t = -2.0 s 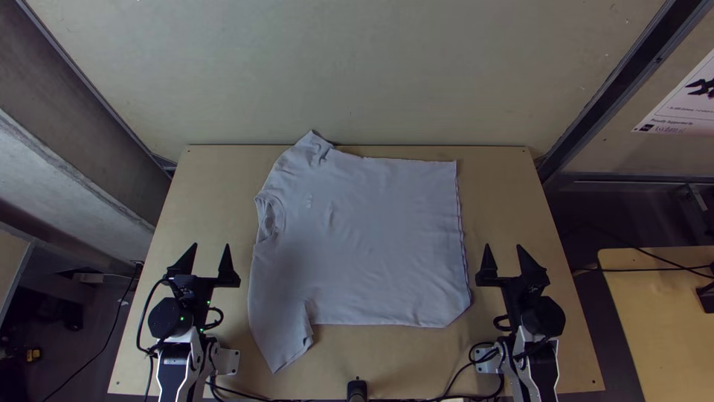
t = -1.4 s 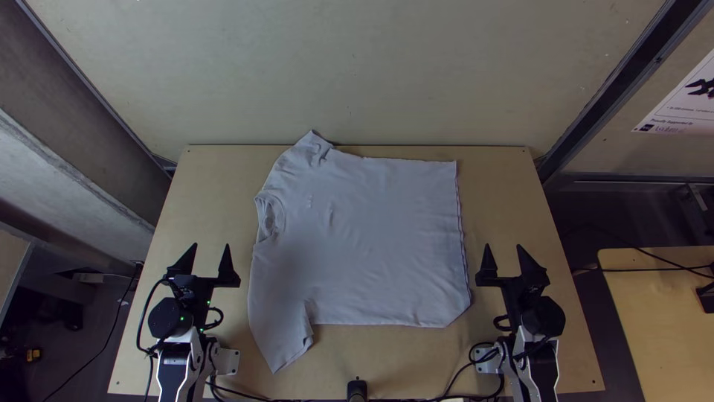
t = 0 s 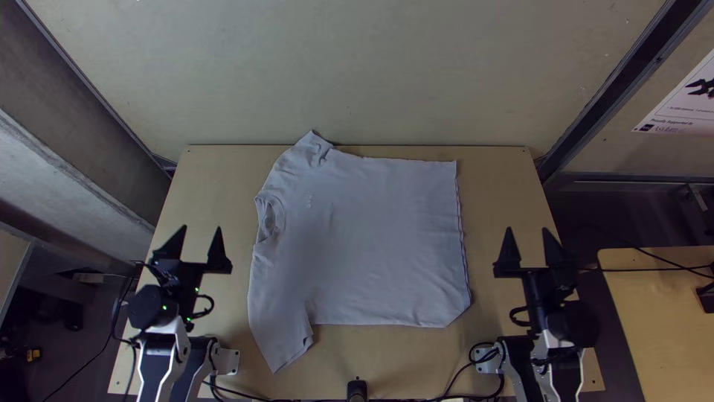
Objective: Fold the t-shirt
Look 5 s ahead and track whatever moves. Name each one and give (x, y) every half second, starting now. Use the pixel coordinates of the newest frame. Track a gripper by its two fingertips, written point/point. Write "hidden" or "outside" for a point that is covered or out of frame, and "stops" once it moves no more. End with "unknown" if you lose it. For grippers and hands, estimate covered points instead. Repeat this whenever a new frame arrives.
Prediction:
robot's left gripper: (187, 223)/(225, 225) (171, 166)/(212, 168) (201, 114)/(241, 120) (250, 109)/(281, 113) (267, 128)/(294, 131) (275, 143)/(300, 146) (278, 148)/(302, 152) (277, 149)/(301, 153) (274, 143)/(299, 146) (272, 145)/(297, 149) (259, 139)/(285, 140)
robot's right gripper: (507, 225)/(545, 225) (528, 169)/(571, 171) (513, 122)/(553, 127) (484, 115)/(517, 123) (465, 131)/(494, 140) (462, 137)/(491, 147) (463, 143)/(490, 153) (454, 147)/(479, 157) (444, 157)/(467, 166) (441, 159)/(464, 168) (436, 146)/(460, 153)

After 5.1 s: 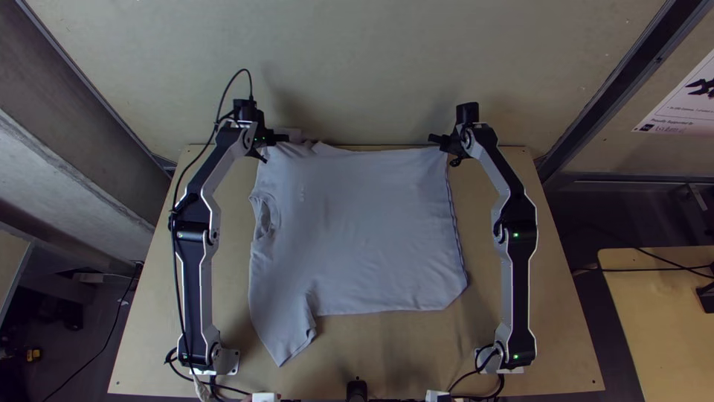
robot's left gripper: (265, 135)/(270, 135) (266, 138)/(266, 138) (260, 146)/(260, 146) (256, 161)/(256, 161) (253, 181)/(253, 181) (253, 197)/(253, 197) (242, 220)/(269, 221) (229, 206)/(259, 206) (232, 242)/(264, 246) (231, 297)/(263, 306) (238, 315)/(268, 325)
robot's right gripper: (434, 142)/(458, 149) (434, 134)/(459, 141) (436, 139)/(462, 145) (437, 151)/(463, 157) (432, 174)/(459, 178) (436, 186)/(463, 190) (440, 186)/(468, 190) (465, 184)/(498, 191) (476, 211)/(511, 217) (472, 227)/(506, 232) (474, 227)/(507, 233)

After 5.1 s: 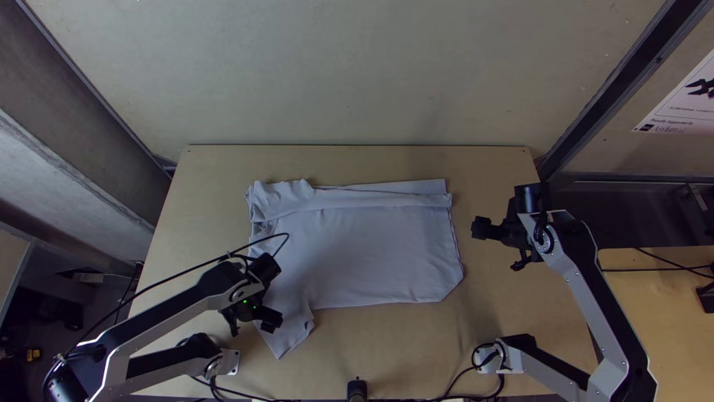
light grey t-shirt: (346, 249) (346, 249) (346, 248) (344, 248) (342, 247) (342, 241) (343, 227) (344, 218) (347, 212) stops
robot's left gripper: (240, 315)/(270, 327) (248, 315)/(277, 328) (237, 302)/(268, 311) (227, 296)/(258, 302) (225, 294)/(255, 300) (225, 278)/(257, 280) (223, 262)/(254, 262) (229, 223)/(259, 222) (234, 205)/(263, 203) (244, 192)/(271, 190) (252, 195)/(278, 190)
robot's right gripper: (475, 227)/(508, 233) (473, 243)/(505, 248) (458, 285)/(489, 286) (444, 289)/(475, 289) (433, 288)/(463, 285) (429, 267)/(458, 266) (436, 245)/(465, 247) (435, 222)/(464, 223) (434, 206)/(462, 207) (429, 195)/(455, 197) (431, 194)/(457, 198)

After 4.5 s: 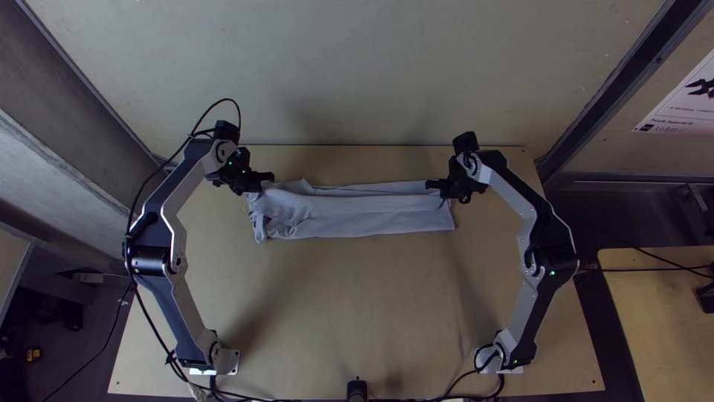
light grey t-shirt: (348, 209) (349, 208) (349, 208) (349, 208) (349, 208) (352, 208) (356, 208) (319, 208) (269, 209) (262, 209) (277, 211)
robot's left gripper: (244, 192)/(271, 190) (252, 195)/(278, 190) (244, 197)/(261, 182) (234, 228)/(246, 210) (241, 228)/(251, 210) (273, 222)/(287, 207) (279, 217)/(299, 206) (238, 214)/(264, 207) (163, 200)/(195, 206) (180, 164)/(210, 184) (232, 182)/(256, 205)
robot's right gripper: (429, 195)/(455, 197) (431, 194)/(457, 198) (455, 189)/(484, 195) (467, 186)/(497, 193) (467, 199)/(497, 206) (467, 201)/(497, 208) (467, 210)/(497, 217) (465, 215)/(496, 222) (465, 213)/(494, 220) (465, 214)/(495, 221) (473, 217)/(502, 226)

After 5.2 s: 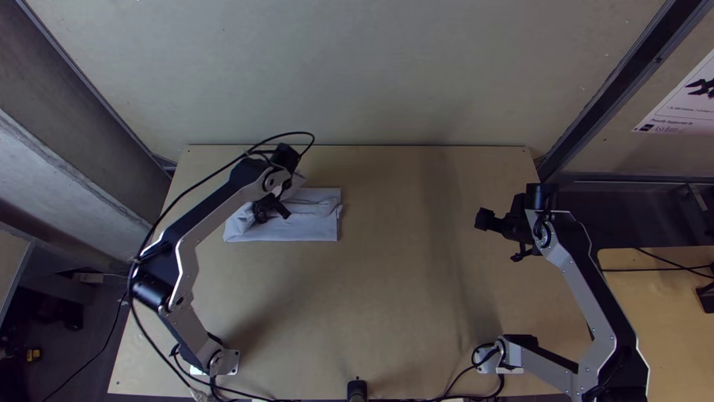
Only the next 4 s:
robot's left gripper: (243, 184)/(267, 206) (273, 194)/(296, 215) (341, 198)/(368, 209) (323, 177)/(353, 184) (239, 129)/(275, 131) (143, 107)/(191, 111) (117, 158)/(172, 159) (142, 225)/(190, 224) (179, 238)/(218, 237)
robot's right gripper: (475, 218)/(504, 227) (476, 221)/(504, 231) (474, 232)/(502, 242) (481, 207)/(510, 215) (508, 135)/(546, 138) (543, 96)/(591, 96) (583, 155)/(641, 155) (558, 237)/(607, 236) (508, 231)/(544, 231)

